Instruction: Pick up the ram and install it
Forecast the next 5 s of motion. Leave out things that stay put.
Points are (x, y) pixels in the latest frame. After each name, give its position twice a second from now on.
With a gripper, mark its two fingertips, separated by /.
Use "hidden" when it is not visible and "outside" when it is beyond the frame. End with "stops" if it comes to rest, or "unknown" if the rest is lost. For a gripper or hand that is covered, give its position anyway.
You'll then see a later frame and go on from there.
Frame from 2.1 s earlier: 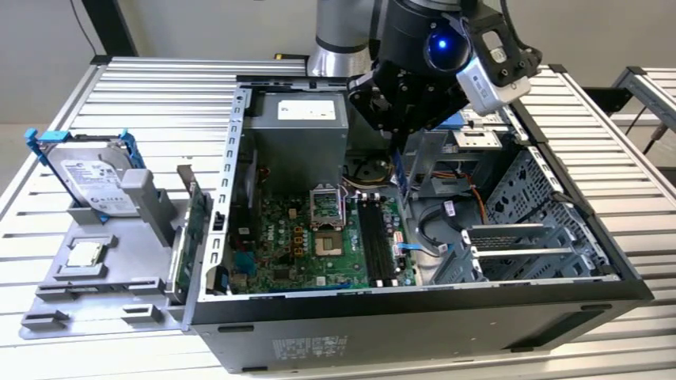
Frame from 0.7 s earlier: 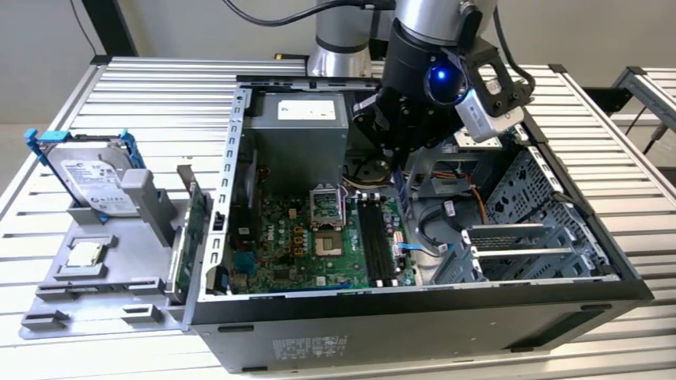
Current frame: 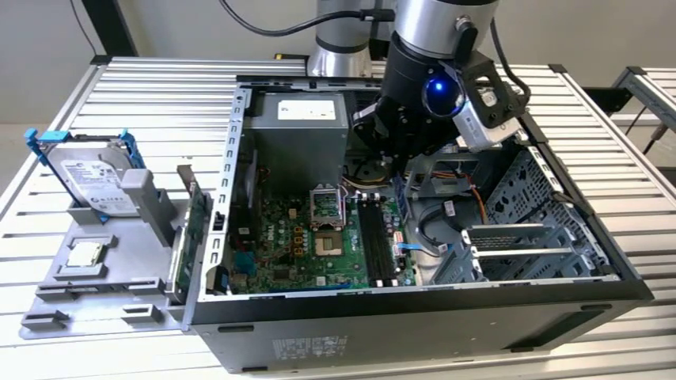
blue RAM stick: (398, 191) (398, 198) (398, 204) (398, 208) (397, 213) (396, 217) (395, 221) (393, 225) (393, 228) stops
gripper: (394, 174)/(394, 174) (394, 180)/(394, 180) (394, 188)/(394, 188) (393, 194)/(393, 194) (395, 198)/(394, 198) (395, 202)/(395, 202) (394, 207)/(394, 207) (393, 212)/(393, 212) (393, 215)/(393, 215) stops

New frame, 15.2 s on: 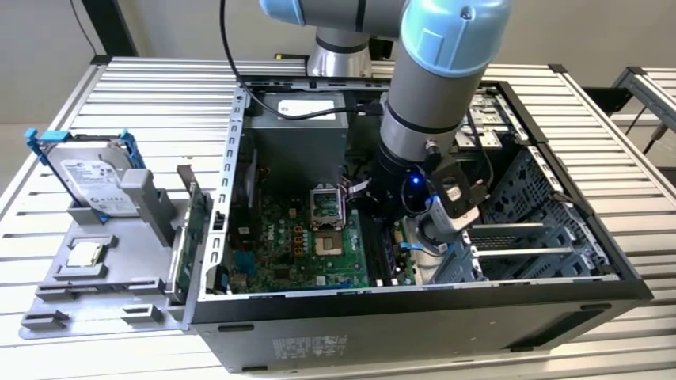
gripper: (386, 227)/(386, 227) (415, 222)/(358, 224) (416, 218)/(359, 221) (420, 209)/(360, 212) (389, 213)/(389, 213) stops

